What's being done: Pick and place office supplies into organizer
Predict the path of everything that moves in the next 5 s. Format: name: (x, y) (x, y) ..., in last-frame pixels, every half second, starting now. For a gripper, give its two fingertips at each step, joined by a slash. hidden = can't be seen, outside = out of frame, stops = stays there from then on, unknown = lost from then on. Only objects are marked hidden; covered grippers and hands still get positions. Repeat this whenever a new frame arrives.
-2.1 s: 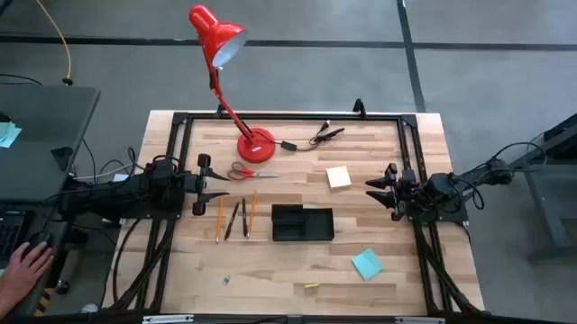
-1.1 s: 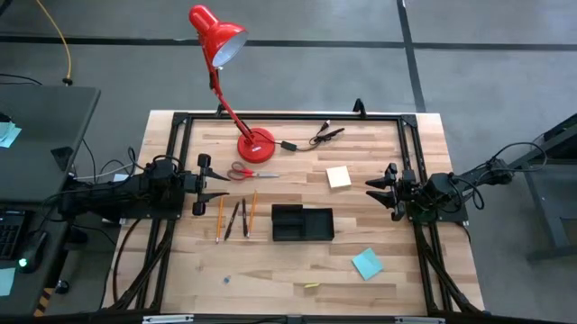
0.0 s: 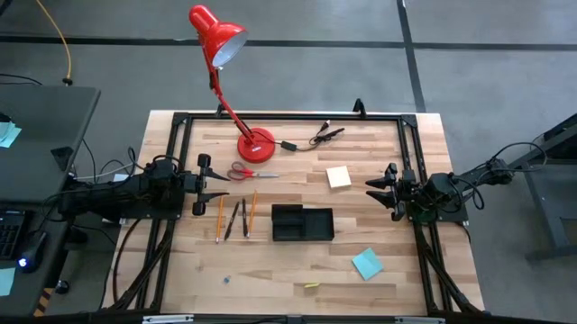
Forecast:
robot's left gripper: (231, 182)/(229, 194) (228, 178)/(227, 190) (211, 159)/(209, 170) (211, 151)/(208, 160) (230, 178)/(228, 186) (230, 182)/(229, 186) (230, 181)/(230, 184) (230, 178)/(230, 180) (217, 185)/(217, 185) (205, 187)/(205, 187) (215, 185)/(215, 185)
robot's right gripper: (366, 192)/(365, 184) (381, 158)/(379, 155) (393, 141)/(389, 144) (370, 166)/(369, 168) (365, 175)/(366, 172) (364, 176)/(365, 174) (365, 180)/(364, 178) (345, 210)/(345, 206) (320, 231)/(322, 225) (304, 255)/(306, 249) (301, 277)/(303, 269)

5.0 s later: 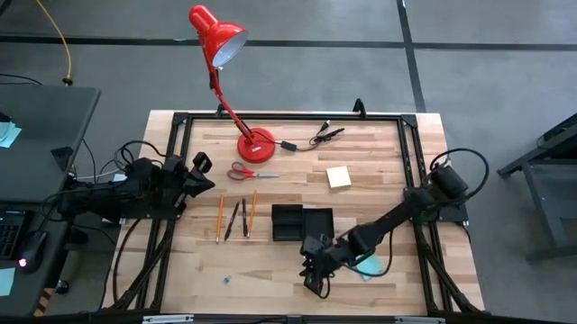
robot's left gripper: (215, 185)/(215, 185) (222, 187)/(222, 187) (224, 187)/(224, 187) (225, 188)/(225, 188) (225, 188)/(225, 188) stops
robot's right gripper: (301, 277)/(303, 269) (309, 291)/(311, 277) (314, 291)/(314, 279) (315, 292)/(314, 280) (317, 278)/(317, 277) (299, 272)/(299, 272) (293, 239)/(293, 239) (290, 237)/(290, 237) (285, 233)/(285, 233) (288, 228)/(288, 226) (282, 234)/(285, 228)

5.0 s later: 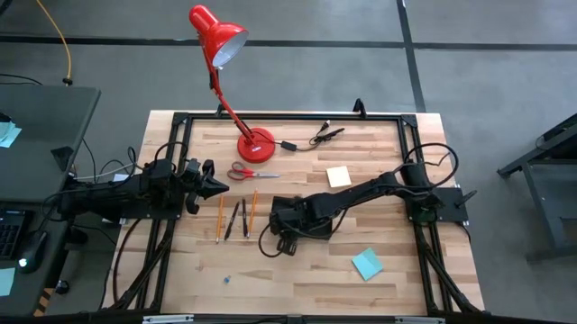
robot's left gripper: (229, 190)/(229, 190) (227, 199)/(227, 199) (227, 197)/(227, 197) (222, 194)/(222, 194) (235, 236)/(235, 236) (253, 279)/(253, 279) (236, 270)/(236, 270) (227, 273)/(230, 281) (223, 279)/(226, 290) (228, 278)/(230, 287) (227, 281)/(229, 289)
robot's right gripper: (282, 234)/(285, 228) (278, 226)/(280, 219) (280, 197)/(283, 191) (288, 198)/(291, 192) (301, 182)/(302, 175) (321, 168)/(322, 160) (319, 163)/(322, 157) stops

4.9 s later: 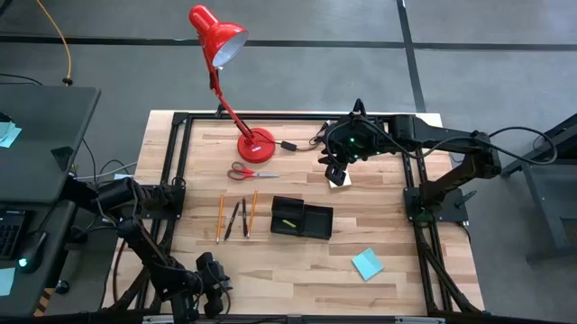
robot's left gripper: (227, 282)/(228, 290) (224, 281)/(225, 288) (228, 278)/(229, 286) (226, 279)/(227, 287) (224, 282)/(225, 287) (225, 283)/(225, 284) (225, 281)/(225, 285) (242, 261)/(243, 263) (251, 269)/(253, 273) (246, 274)/(249, 284) (234, 271)/(236, 278)
robot's right gripper: (320, 161)/(322, 154) (319, 160)/(322, 153) (319, 160)/(322, 154) (319, 158)/(322, 151) (319, 158)/(322, 151) (318, 157)/(321, 150) (317, 157)/(320, 150) (320, 160)/(323, 153) (321, 165)/(323, 158) (320, 183)/(321, 176) (317, 184)/(318, 177)

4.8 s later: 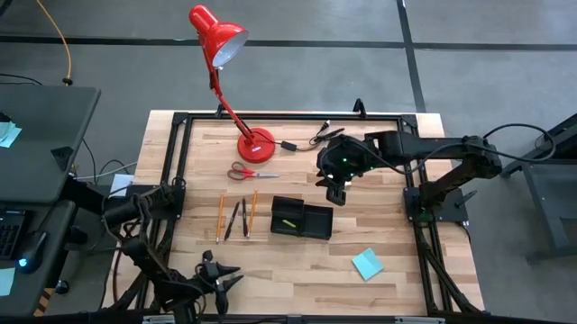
small blue pencil sharpener: (233, 275) (233, 275) (233, 275) (233, 275) (234, 277) (234, 276) (243, 266) hidden hidden hidden hidden
robot's left gripper: (239, 270)/(242, 277) (223, 275)/(225, 282) (228, 269)/(231, 284) (234, 269)/(237, 281) (238, 273)/(239, 279) (238, 272)/(239, 275) (248, 263)/(249, 265) (263, 245)/(264, 248) (282, 225)/(283, 229) stops
robot's right gripper: (317, 184)/(318, 177) (315, 183)/(316, 176) (311, 196)/(312, 189) (312, 200)/(313, 194) (310, 199)/(311, 192) (310, 199)/(310, 192) (309, 198)/(310, 191) (299, 183)/(299, 176) (335, 170)/(333, 164) (369, 160)/(367, 153) (370, 161)/(368, 154)

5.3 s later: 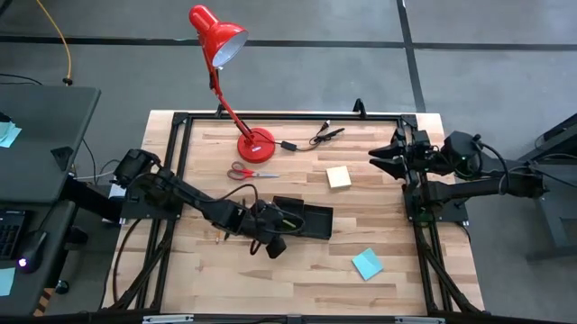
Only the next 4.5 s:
robot's left gripper: (286, 227)/(287, 229) (286, 223)/(288, 226) (287, 222)/(291, 229) (287, 222)/(291, 227) (288, 222)/(292, 224) (288, 223)/(293, 224) (281, 219)/(286, 220) (284, 213)/(288, 217) (283, 215)/(292, 220) (277, 220)/(289, 229)
robot's right gripper: (369, 160)/(368, 153) (369, 160)/(368, 154) (367, 159)/(367, 152) (367, 160)/(366, 153) (367, 163)/(366, 157) (367, 165)/(366, 158) (367, 167)/(365, 160) (363, 168)/(362, 162) stops

